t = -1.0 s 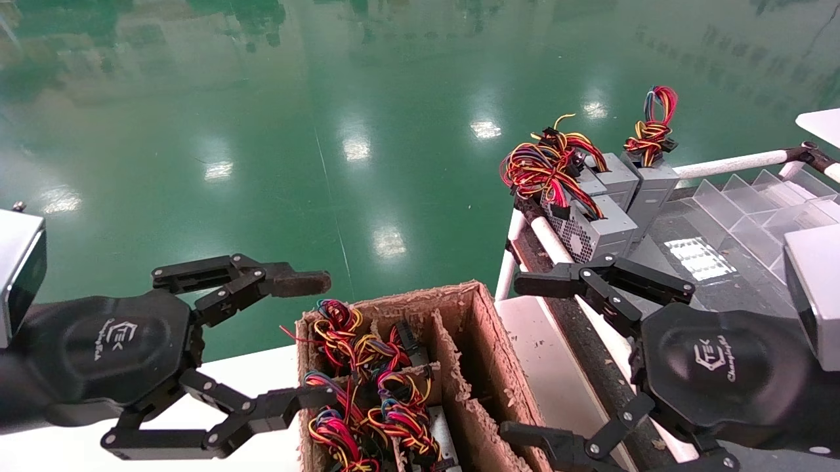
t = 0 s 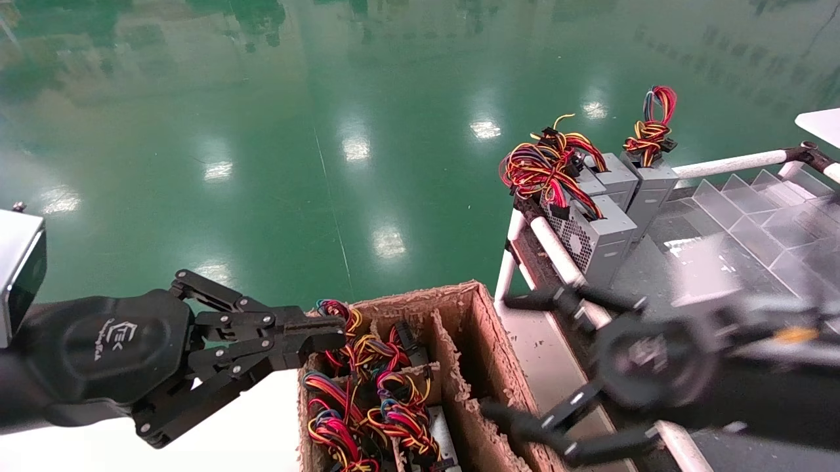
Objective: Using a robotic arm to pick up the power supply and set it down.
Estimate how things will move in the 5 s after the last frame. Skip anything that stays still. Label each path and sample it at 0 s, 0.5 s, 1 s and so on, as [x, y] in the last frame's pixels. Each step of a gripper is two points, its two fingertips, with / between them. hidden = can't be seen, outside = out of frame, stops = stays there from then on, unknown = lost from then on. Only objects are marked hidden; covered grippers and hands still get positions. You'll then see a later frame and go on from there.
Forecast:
grey power supply with bundled cables: [415, 451] [415, 451] [415, 451] [415, 450] [415, 449] [476, 396] [579, 309] [667, 236] [683, 222] [655, 211] [674, 217]
robot's left gripper: [346, 343]/[346, 323] [346, 338]/[346, 328] [344, 354]/[344, 313] [333, 388]/[333, 288] [320, 410]/[323, 274] stops
robot's right gripper: [473, 432]/[487, 342] outside/[432, 423] outside/[415, 426] [394, 465]/[406, 429] [399, 443]/[403, 431] [453, 352]/[456, 344] [631, 155]/[634, 149] [713, 110]/[718, 106] [701, 115]/[706, 113] [677, 111]/[682, 109] [719, 118]/[725, 115]

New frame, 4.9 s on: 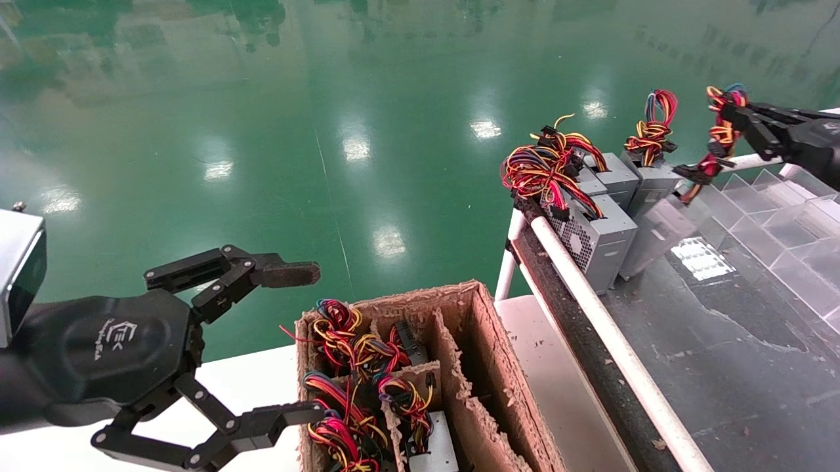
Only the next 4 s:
grey power supply with bundled cables: [671, 215] [676, 220] [642, 212] [645, 219] [652, 223] [643, 228] stops
robot's right gripper: [713, 116]/[719, 114] [694, 128]/[699, 126] [626, 140]/[630, 136] [628, 138]/[633, 135] [644, 133]/[655, 128] [656, 126]/[683, 115] [649, 121]/[687, 101] [617, 147]/[653, 112] [570, 214]/[598, 160]

